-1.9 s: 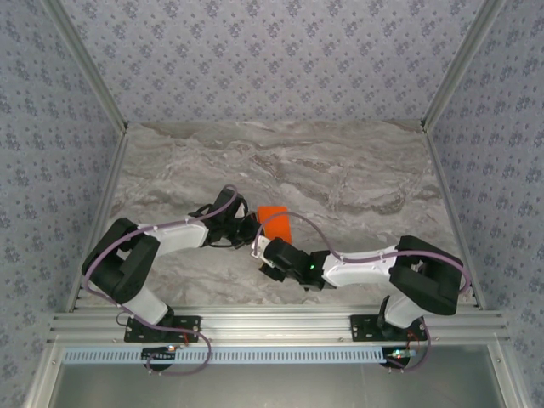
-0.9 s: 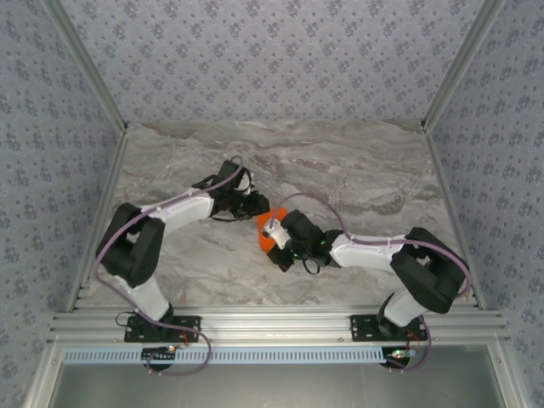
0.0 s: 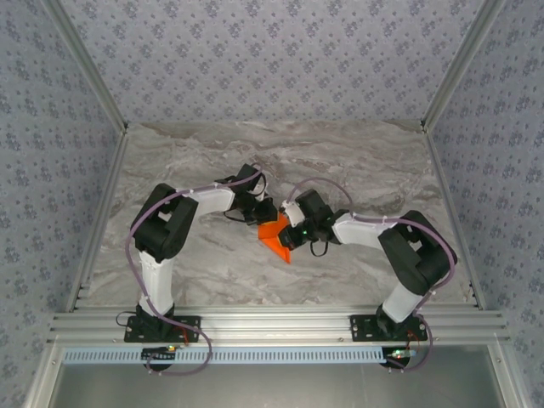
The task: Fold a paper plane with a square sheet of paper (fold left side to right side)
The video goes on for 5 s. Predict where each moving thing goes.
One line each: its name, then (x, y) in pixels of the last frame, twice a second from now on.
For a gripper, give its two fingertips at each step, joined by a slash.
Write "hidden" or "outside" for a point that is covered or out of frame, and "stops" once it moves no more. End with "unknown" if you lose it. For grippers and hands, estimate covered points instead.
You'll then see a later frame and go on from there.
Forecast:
robot's left gripper: (275, 222)/(276, 221) (275, 222)/(276, 221) (275, 222)/(276, 221) (274, 221)/(277, 221) (267, 214)/(269, 213) (274, 238)/(275, 238) stops
robot's right gripper: (279, 240)/(279, 240) (284, 238)/(284, 238) (285, 239)/(285, 239) (285, 239)/(285, 239) (285, 239)/(285, 239) (285, 239)/(285, 239) (285, 239)/(285, 239) (286, 234)/(293, 232) (276, 254)/(281, 253) (277, 259)/(281, 258) (279, 263)/(282, 262)

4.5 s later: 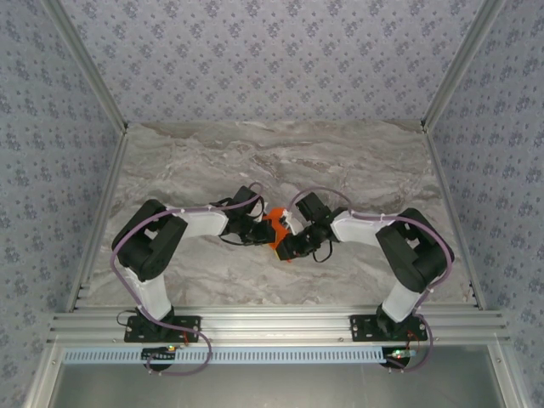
robot's left gripper: (274, 241)/(274, 241) (274, 241)/(274, 241) (274, 241)/(274, 241) (274, 241)/(274, 241) (273, 239)/(274, 238) (279, 243)/(280, 243) (282, 246)/(282, 246) (279, 243)/(279, 243) (256, 223)/(256, 223) (273, 233)/(273, 233) (278, 239)/(278, 239)
robot's right gripper: (277, 258)/(281, 257) (278, 262)/(282, 261) (283, 270)/(287, 269) (281, 258)/(281, 258) (284, 259)/(284, 259) (285, 259)/(285, 259) (285, 259)/(285, 259) (286, 258)/(286, 258) stops

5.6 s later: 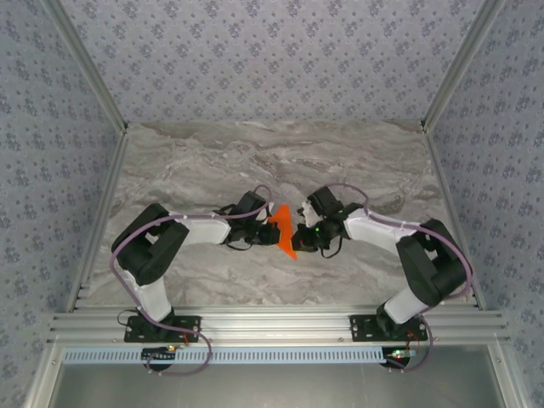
robot's left gripper: (278, 238)/(278, 238) (278, 238)/(278, 238) (277, 238)/(278, 238) (262, 222)/(272, 220) (255, 234)/(267, 230) (264, 234)/(273, 231) (273, 228)/(275, 226) (276, 222)/(278, 221) (276, 222)/(279, 220) (264, 221)/(274, 216) (255, 231)/(265, 225)
robot's right gripper: (293, 250)/(293, 250) (286, 251)/(286, 251) (306, 263)/(306, 263) (287, 231)/(297, 229) (288, 230)/(288, 230) (290, 230)/(290, 230) (297, 220)/(308, 215) (284, 249)/(296, 242) (281, 247)/(291, 240) (283, 243)/(286, 242) (283, 247)/(284, 247)

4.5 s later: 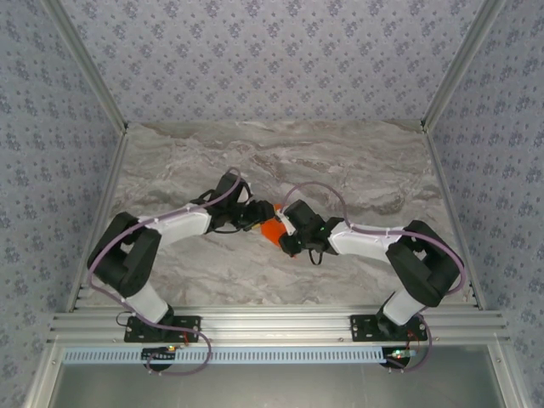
robot's left gripper: (264, 222)/(275, 216) (255, 231)/(265, 225) (268, 230)/(278, 224) stops
robot's right gripper: (283, 243)/(286, 242) (283, 247)/(284, 247) (285, 248)/(285, 248) (284, 247)/(284, 247) (283, 248)/(285, 248) (281, 230)/(287, 231) (281, 229)/(287, 231) (284, 234)/(288, 235) (283, 237)/(286, 238) (287, 235)/(287, 235) (288, 236)/(288, 236)

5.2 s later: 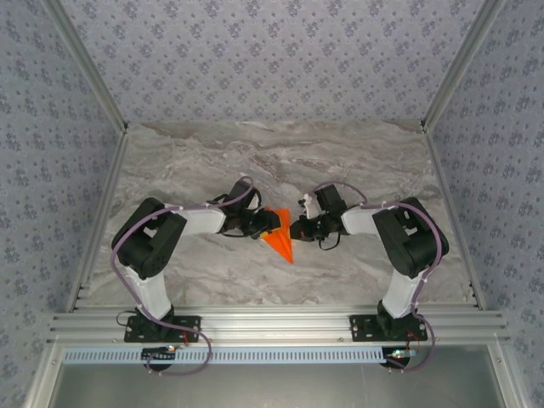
robot's left gripper: (271, 232)/(279, 227) (271, 232)/(279, 227) (271, 232)/(279, 227) (271, 232)/(279, 227) (271, 232)/(279, 227) (270, 232)/(279, 227) (270, 232)/(279, 227) (270, 232)/(279, 227) (269, 224)/(275, 222) (279, 222)/(283, 220) (278, 226)/(282, 224)

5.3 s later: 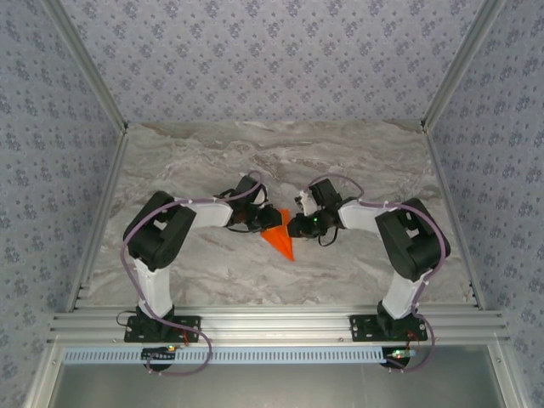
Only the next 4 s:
robot's right gripper: (288, 234)/(291, 234) (278, 233)/(282, 233) (278, 247)/(282, 247) (281, 251)/(285, 251) (283, 254)/(287, 254) (285, 259)/(288, 258) (287, 262)/(290, 262) (294, 269)/(298, 268) (286, 258)/(289, 258)

